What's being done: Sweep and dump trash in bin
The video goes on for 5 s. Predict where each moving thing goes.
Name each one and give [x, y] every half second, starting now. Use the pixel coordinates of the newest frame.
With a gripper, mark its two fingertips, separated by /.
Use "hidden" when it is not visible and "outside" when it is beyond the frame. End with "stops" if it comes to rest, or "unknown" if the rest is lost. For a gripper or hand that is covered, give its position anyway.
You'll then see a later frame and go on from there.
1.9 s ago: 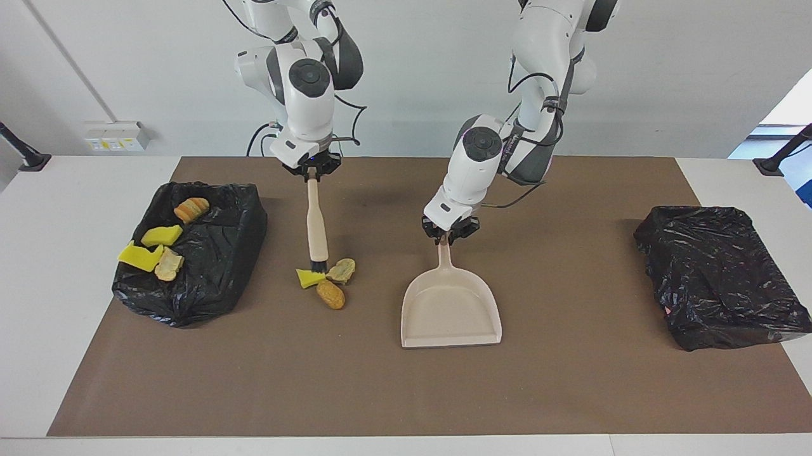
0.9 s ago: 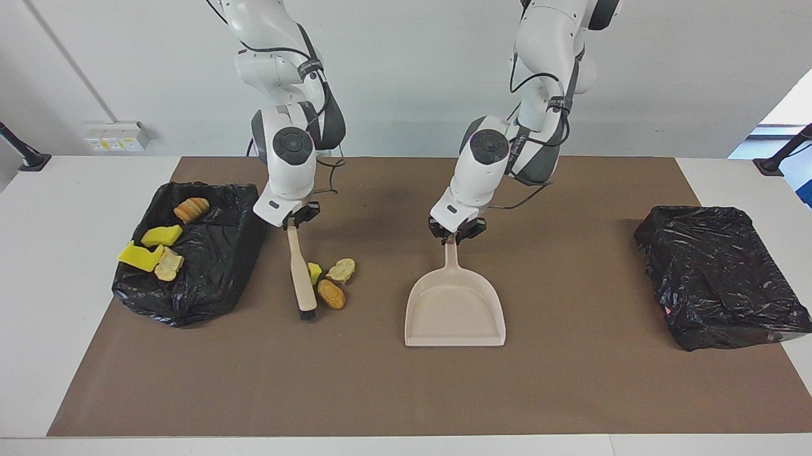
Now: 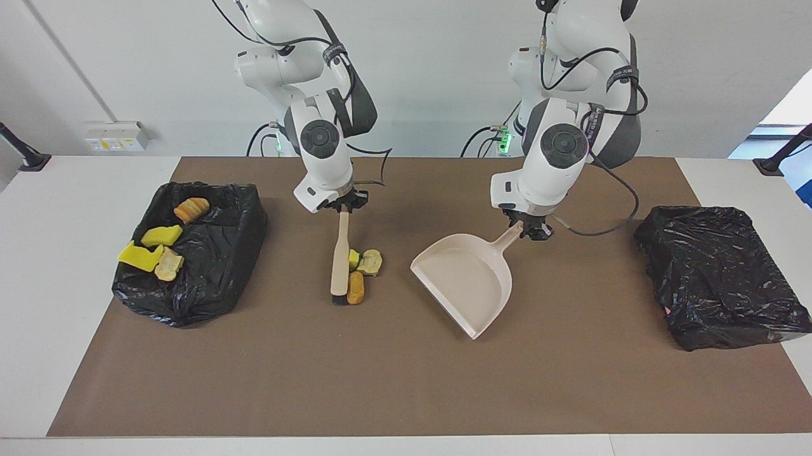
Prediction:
beige hand brush: [341, 257] [354, 253] [360, 251] [404, 228] [403, 221] [383, 212] [392, 193] [406, 186] [412, 193] [418, 199] [421, 203]
beige dustpan: [466, 277] [445, 264] [439, 261] [430, 258] [436, 258] [451, 262] [495, 262] [532, 256] [633, 234] [705, 218] [750, 234]
yellow-green sponge piece: [351, 258] [364, 253] [372, 251] [416, 229] [423, 236] [430, 254] [474, 255] [509, 246] [611, 225] [681, 209] [719, 229]
pale bread piece: [369, 262] [382, 258] [388, 255] [427, 237] [430, 240] [441, 243] [480, 242] [514, 235] [615, 214] [686, 201] [727, 215]
golden-brown bread roll: [355, 288] [373, 282] [382, 279] [431, 261] [435, 262] [449, 267] [495, 267] [531, 260] [632, 239] [702, 221] [743, 238]
robot's left gripper: [513, 227]/[523, 235] [499, 224]/[506, 233] [492, 224]/[497, 233] [487, 230]/[492, 240] [493, 236]/[497, 246] [511, 242]/[515, 252] [558, 238]/[564, 249] [630, 226]/[637, 238] [707, 216]/[714, 228] [784, 197]/[791, 207] outside
robot's right gripper: [341, 211]/[350, 211] [345, 208]/[354, 207] [353, 205]/[362, 203] [389, 188]/[397, 185] [386, 176]/[395, 173] [369, 167]/[379, 166] [381, 148]/[391, 147] [407, 145]/[416, 145] [408, 153]/[417, 153] [414, 161]/[423, 160] [416, 167]/[424, 167]

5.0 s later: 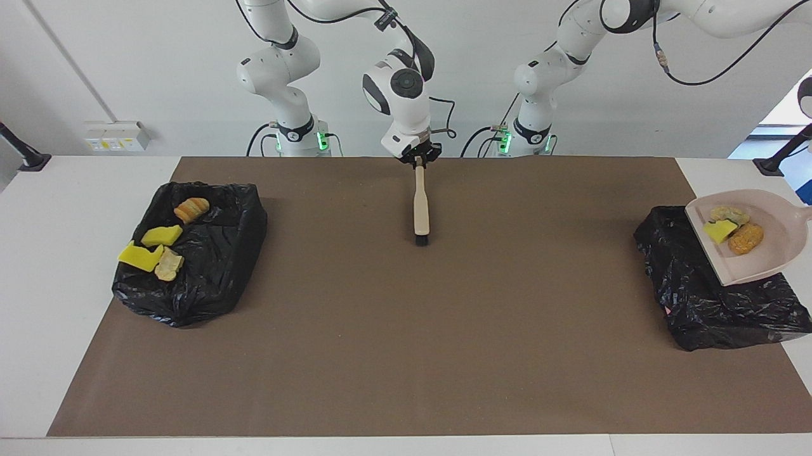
beige dustpan: [751, 234] [769, 239] [787, 227] [749, 239] [689, 249] [632, 275] [570, 301] [483, 302] [427, 302] [415, 310] [416, 313]
yellow-green sponge piece: [721, 229] [697, 255] [698, 248] [698, 248] hidden hidden [698, 248] stops
pale bread piece: [728, 215] [684, 243] [676, 241] [676, 241] hidden hidden [676, 241] stops
golden-brown bread roll: [745, 238] [706, 271] [700, 272] [700, 272] hidden hidden [700, 272] stops
robot's left gripper: outside outside outside outside [769, 204]/[781, 215] [691, 223]/[703, 232] [600, 237]/[613, 244] [495, 237]/[507, 240] [430, 235]/[442, 238] [414, 251]/[427, 252] [419, 250]/[452, 251]
robot's right gripper: [416, 167]/[424, 167] [414, 169]/[425, 168] [400, 179]/[432, 176] [363, 199]/[398, 199] [315, 205]/[353, 206] [270, 198]/[311, 200] [193, 169]/[236, 172] [152, 135]/[197, 137] [156, 136]/[201, 138] [159, 137]/[205, 137] [161, 138]/[208, 138]

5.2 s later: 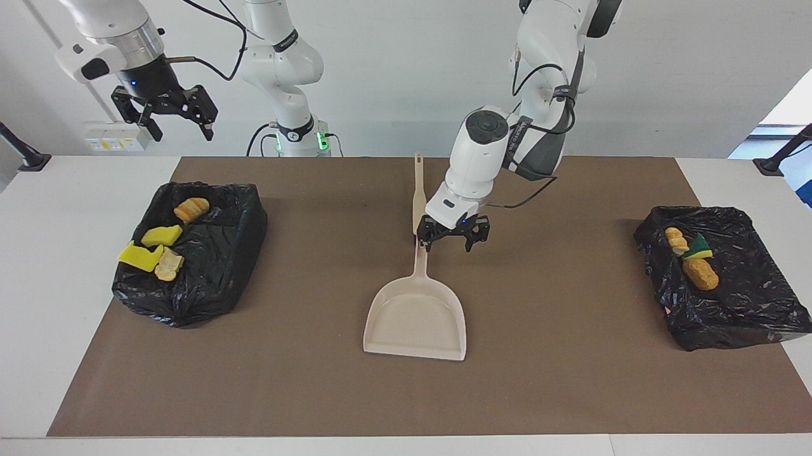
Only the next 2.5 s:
robot's left gripper: [430, 250]/[466, 249] [499, 252]/[537, 255] [558, 224]/[599, 231] [590, 184]/[633, 192] [612, 174]/[655, 178] [612, 172]/[656, 175]

